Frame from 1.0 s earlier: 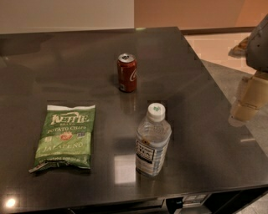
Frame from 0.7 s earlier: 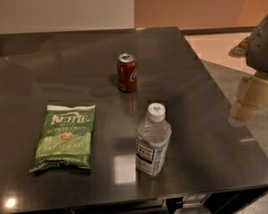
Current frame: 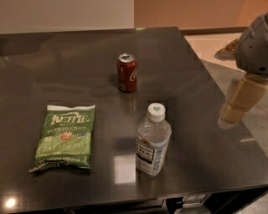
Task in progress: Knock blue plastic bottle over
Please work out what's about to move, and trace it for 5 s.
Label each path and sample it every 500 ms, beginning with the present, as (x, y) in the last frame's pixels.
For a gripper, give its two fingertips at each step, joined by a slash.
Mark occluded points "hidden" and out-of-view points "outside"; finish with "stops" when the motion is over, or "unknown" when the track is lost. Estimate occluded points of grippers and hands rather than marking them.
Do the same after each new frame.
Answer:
clear plastic bottle with blue label: (153, 142) (153, 142) (153, 142) (153, 142) (152, 142) (153, 137) (157, 122) (169, 105) (179, 94) (188, 98) (191, 105)
robot gripper: (215, 56)/(224, 125) (189, 69)/(205, 143) (166, 81)/(190, 160) (150, 92)/(177, 167) (144, 106)/(162, 159) (141, 112)/(154, 148) (146, 100)/(159, 131) (156, 84)/(167, 111) (165, 75)/(175, 101) (172, 80)/(183, 106) (172, 88)/(186, 115)

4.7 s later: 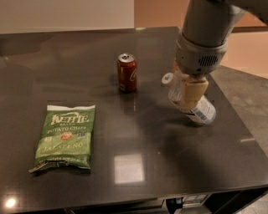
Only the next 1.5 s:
clear plastic bottle with blue label: (190, 100) (192, 108) (190, 113) (188, 119)
robot gripper: (173, 83)/(186, 109) (172, 91)/(187, 119) (171, 95)/(188, 128) (170, 96)/(189, 137)

